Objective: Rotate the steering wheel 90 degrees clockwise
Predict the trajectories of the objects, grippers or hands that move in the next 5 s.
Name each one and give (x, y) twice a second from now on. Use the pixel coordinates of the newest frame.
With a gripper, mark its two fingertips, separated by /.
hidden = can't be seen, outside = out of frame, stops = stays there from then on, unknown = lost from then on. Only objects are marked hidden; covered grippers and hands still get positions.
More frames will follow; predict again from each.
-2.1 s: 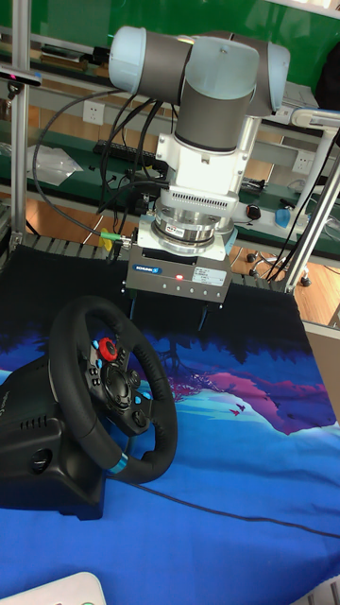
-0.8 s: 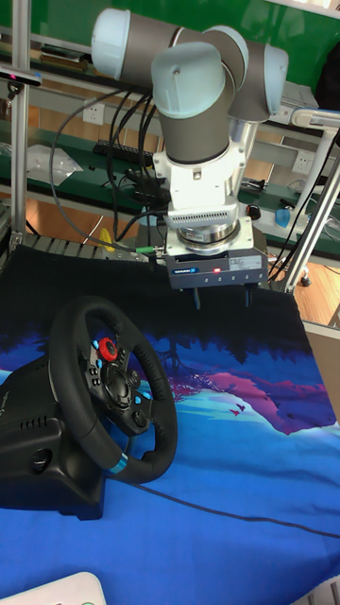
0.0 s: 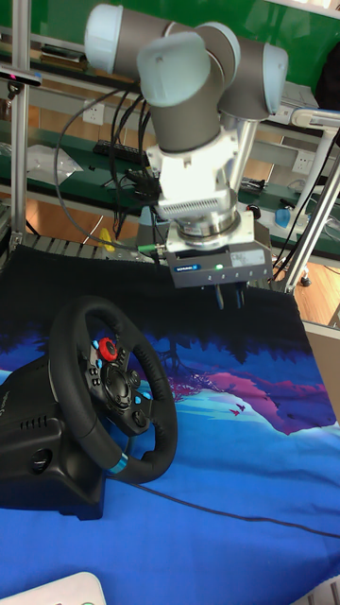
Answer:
robot gripper: (222, 309)/(240, 308) (222, 306)/(236, 306) (222, 304)/(231, 303) (223, 301)/(227, 301) (216, 291)/(221, 291) (211, 284)/(216, 283) (210, 287)/(215, 286) (214, 285)/(219, 284) (221, 282)/(226, 281) (179, 287)/(185, 286) (166, 286)/(172, 285)

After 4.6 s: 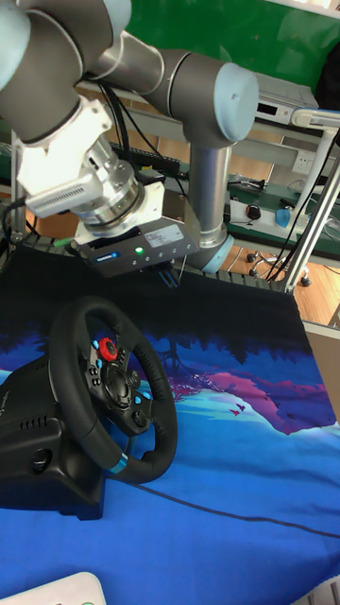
robot gripper: (171, 288)/(176, 287) (165, 286)/(171, 285) (160, 283)/(165, 283) (146, 284)/(151, 284) (126, 287)/(132, 287) (107, 291)/(112, 291) (89, 287)/(95, 288) (73, 280)/(79, 281) (81, 279)/(87, 279) (89, 278)/(95, 278) (89, 277)/(95, 277)

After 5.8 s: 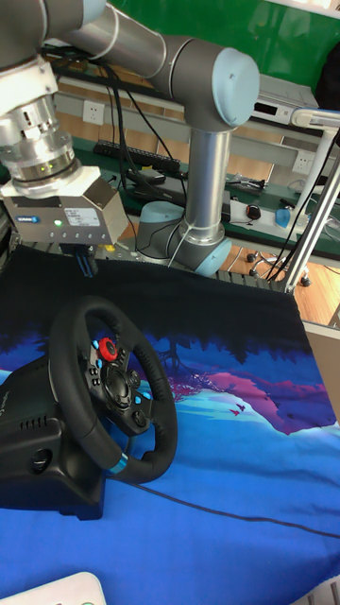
robot gripper: (86, 276)/(91, 276) (82, 285)/(87, 285) (75, 292)/(86, 291) (65, 296)/(90, 294) (55, 300)/(93, 297) (55, 304)/(95, 302) (64, 311)/(96, 310) (64, 316)/(95, 316) (61, 322)/(91, 322) (60, 327)/(90, 327) (65, 326)/(94, 325)

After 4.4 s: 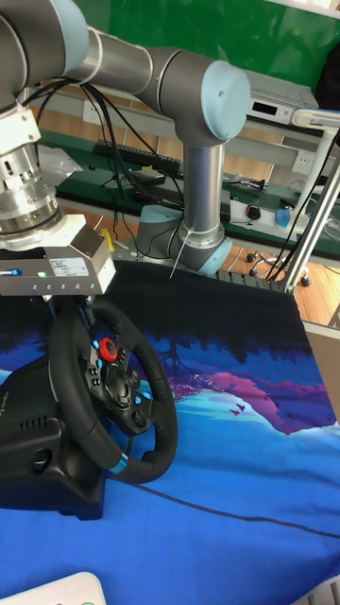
black gaming steering wheel with base: (88, 409) (90, 410) (91, 411) (89, 410) (88, 409) (88, 409) (89, 409) (89, 408) (89, 406) (89, 404) (89, 402)
robot gripper: (59, 327)/(89, 327) (64, 326)/(93, 326) (68, 326)/(96, 324) (67, 327)/(95, 324) (65, 328)/(93, 324) (67, 327)/(95, 323) (69, 325)/(96, 322) (71, 323)/(98, 320) (71, 319)/(99, 317) (71, 315)/(99, 313) (73, 312)/(100, 310)

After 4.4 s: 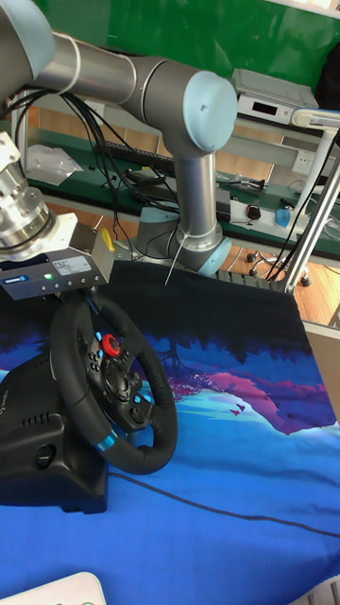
robot gripper: (71, 316)/(98, 314) (73, 313)/(99, 311) (74, 310)/(101, 308) (75, 307)/(102, 304) (73, 303)/(106, 299) (70, 302)/(106, 297) (67, 306)/(105, 301) (62, 316)/(105, 310) (57, 327)/(106, 320) (56, 330)/(102, 323) (58, 329)/(97, 323)

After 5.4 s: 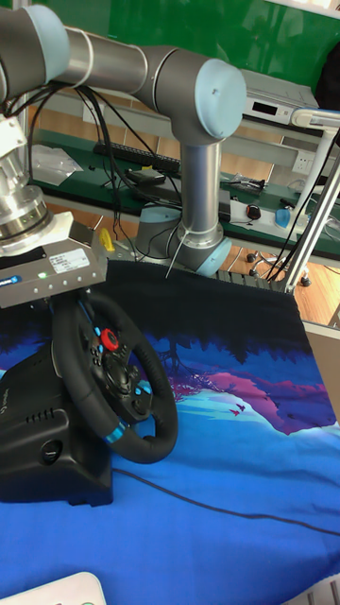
black gaming steering wheel with base: (90, 399) (91, 399) (92, 399) (93, 398) (93, 396) (92, 393) (92, 391) (93, 391) (95, 391) (94, 391) (92, 390)
robot gripper: (60, 327)/(92, 323) (66, 325)/(97, 322) (73, 323)/(102, 320) (76, 320)/(106, 318) (70, 318)/(106, 313) (64, 316)/(106, 309) (60, 315)/(106, 306) (65, 315)/(104, 308) (69, 315)/(101, 309) (68, 312)/(97, 307) (63, 307)/(90, 303)

